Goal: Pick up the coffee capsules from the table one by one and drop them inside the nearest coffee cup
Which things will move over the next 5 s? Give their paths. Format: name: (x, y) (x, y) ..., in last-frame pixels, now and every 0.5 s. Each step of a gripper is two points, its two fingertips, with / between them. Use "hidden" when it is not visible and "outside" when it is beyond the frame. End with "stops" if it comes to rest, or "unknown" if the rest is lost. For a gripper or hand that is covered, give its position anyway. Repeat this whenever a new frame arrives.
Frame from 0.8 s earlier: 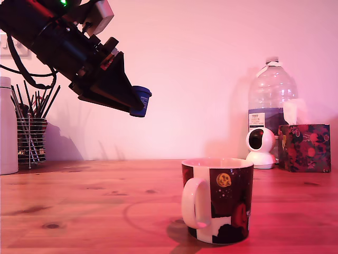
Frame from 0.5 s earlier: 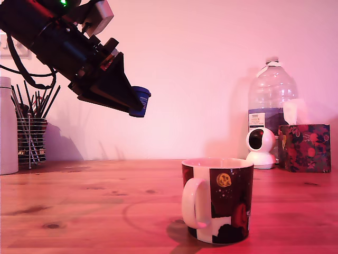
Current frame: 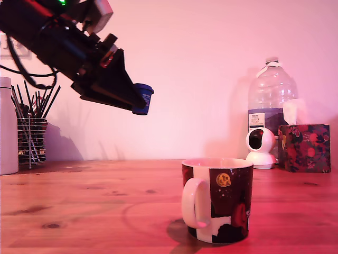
blue coffee capsule: (142, 99) (154, 99) (177, 96) (199, 92) (204, 132) (218, 141) (216, 146) hidden hidden hidden hidden
gripper: (138, 108)/(145, 105) (147, 111)/(154, 107) (171, 108)/(178, 104) (193, 104)/(201, 99) (197, 142)/(207, 140) (210, 152)/(221, 151) (208, 157)/(219, 156) (199, 161)/(227, 160) (195, 140)/(203, 140) (150, 103)/(150, 103) (60, 104)/(60, 104)

